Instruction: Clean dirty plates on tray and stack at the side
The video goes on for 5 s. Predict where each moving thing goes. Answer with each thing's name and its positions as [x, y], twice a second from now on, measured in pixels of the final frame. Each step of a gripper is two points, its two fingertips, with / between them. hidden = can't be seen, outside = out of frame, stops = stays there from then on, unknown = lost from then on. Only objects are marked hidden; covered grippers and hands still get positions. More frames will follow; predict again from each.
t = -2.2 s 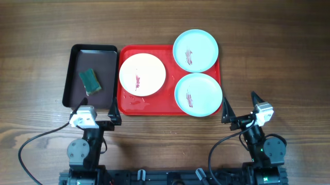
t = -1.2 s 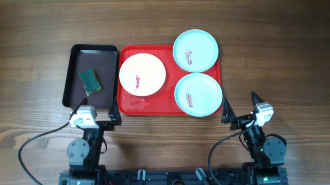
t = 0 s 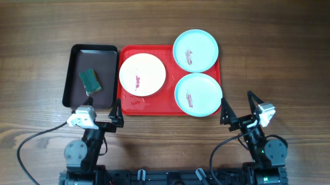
green sponge: [90, 82] [90, 82] [90, 82] [90, 82] [90, 82] [90, 82] [90, 82] [90, 82] [90, 81] [90, 78] [89, 74]
robot's left gripper: [92, 97]/[118, 98] [88, 92]/[115, 93] [86, 84]/[114, 78] [95, 76]/[121, 68] [68, 79]/[93, 65] [66, 79]/[91, 64] [70, 81]/[95, 67] [76, 80]/[96, 69] [80, 83]/[100, 72] [91, 80]/[93, 78] [91, 76]/[91, 76]
robot's right gripper: [223, 98]/[247, 91] [221, 95]/[247, 83] [215, 68]/[239, 59] [197, 54]/[215, 49] [162, 63]/[173, 61] [161, 67]/[169, 66] [158, 73]/[164, 73] [163, 73]/[163, 73] stops

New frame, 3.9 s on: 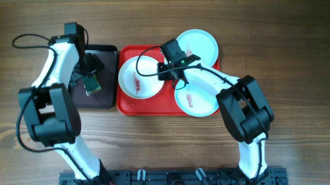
green sponge: [90, 82] [90, 78] [89, 75] [90, 73] [109, 71] [128, 72] [142, 84] [147, 81] [141, 82] hidden hidden
robot's left gripper: [79, 83]/[99, 71] [89, 81]/[96, 77] [92, 80]/[92, 80] [89, 67]/[89, 67] [99, 62]/[99, 62] [131, 66]/[131, 66] [141, 79]/[141, 79] [145, 71]/[145, 71] [137, 83]/[138, 83] [137, 78]/[137, 78] [133, 63]/[133, 63]

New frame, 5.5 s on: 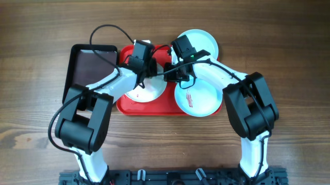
green sponge: hidden [145, 94] [152, 87] [139, 81] [150, 95] [145, 86] [141, 89] [142, 94] [155, 80] [150, 75] [141, 74]
white plate: [143, 81] [143, 87] [142, 83] [141, 85] [143, 87] [142, 85] [143, 87] [144, 89] [143, 83] stops
robot's left gripper: [150, 66]/[150, 66] [150, 90]/[150, 90] [153, 82]/[153, 82] [130, 77]/[130, 77] [153, 91]/[153, 91] [150, 73]/[150, 73] [129, 88]/[129, 88] [150, 90]/[150, 90] [156, 75]/[156, 75] [133, 78]/[133, 78] [141, 78]/[141, 78]

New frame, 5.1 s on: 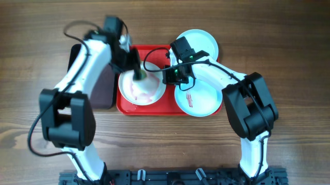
green sponge: [139, 73] [126, 60] [124, 62] [127, 66] [129, 67] [129, 67] [129, 67] [129, 67] [129, 67] [129, 73] [130, 79]
white plate: [142, 83] [151, 80] [166, 66] [165, 62] [157, 71] [153, 78] [154, 78] [154, 78] [154, 78] [150, 78] [146, 77]
robot's left gripper: [138, 66]/[138, 66] [125, 52]/[125, 52] [121, 56]/[121, 55] [125, 59]/[125, 59] [126, 59]/[126, 59] [126, 59]/[126, 59] [126, 59]/[126, 59] [126, 59]/[126, 59] [126, 59]/[126, 59] [126, 59]/[126, 59] [127, 64]/[127, 64]
robot's right gripper: [164, 82]/[164, 82] [172, 77]/[172, 77] [193, 63]/[193, 63] [190, 59]/[190, 59] [176, 78]/[178, 79] [168, 69]/[180, 68] [170, 71]/[178, 68] [172, 65]/[180, 63] [175, 75]/[181, 74] [173, 76]/[177, 75] [168, 79]/[168, 79]

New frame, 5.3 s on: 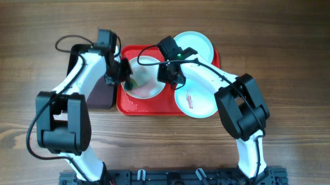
green sponge: [130, 83] [133, 83] [139, 80] [140, 90] hidden hidden hidden [148, 87] [128, 77] [118, 73] [113, 73]
white plate: [144, 77] [144, 76] [144, 76] [144, 77] [144, 77] [144, 76] [144, 76] [144, 80] [142, 83] [152, 76] [159, 69]
robot's left gripper: [129, 78]/[129, 78] [132, 78]/[132, 77] [137, 73]/[137, 73] [144, 86]/[144, 86] [144, 85]/[144, 85] [127, 76]/[127, 76] [141, 65]/[141, 65] [148, 82]/[149, 82] [126, 68]/[126, 68] [112, 60]/[113, 60] [109, 64]/[109, 64]
robot's right gripper: [165, 80]/[165, 80] [165, 80]/[166, 80] [165, 80]/[165, 80] [165, 80]/[165, 80] [165, 80]/[165, 80] [165, 80]/[165, 80] [165, 80]/[165, 80] [164, 81]/[164, 81] [164, 83]/[164, 83] [177, 79]/[177, 79] [180, 68]/[180, 67]

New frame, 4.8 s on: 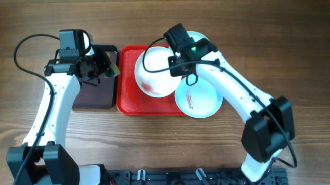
green sponge: [112, 70] [113, 76] [113, 77] stops
white plate: [158, 72] [161, 65] [163, 60] [161, 67] [183, 71] [224, 59] [239, 71] [247, 78] stops
robot's left gripper: [108, 62]/[108, 62] [110, 68]/[110, 68] [110, 69]/[110, 69] [110, 69]/[110, 69] [110, 71]/[110, 71] stops
robot's right gripper: [181, 67]/[181, 67] [179, 65]/[179, 65] [177, 57]/[177, 57] [171, 62]/[171, 62] [195, 62]/[195, 62] [265, 65]/[265, 66] [269, 89]/[269, 89] [260, 82]/[266, 87] [226, 90]/[233, 92] [216, 102]/[222, 103] [218, 105]/[219, 105]

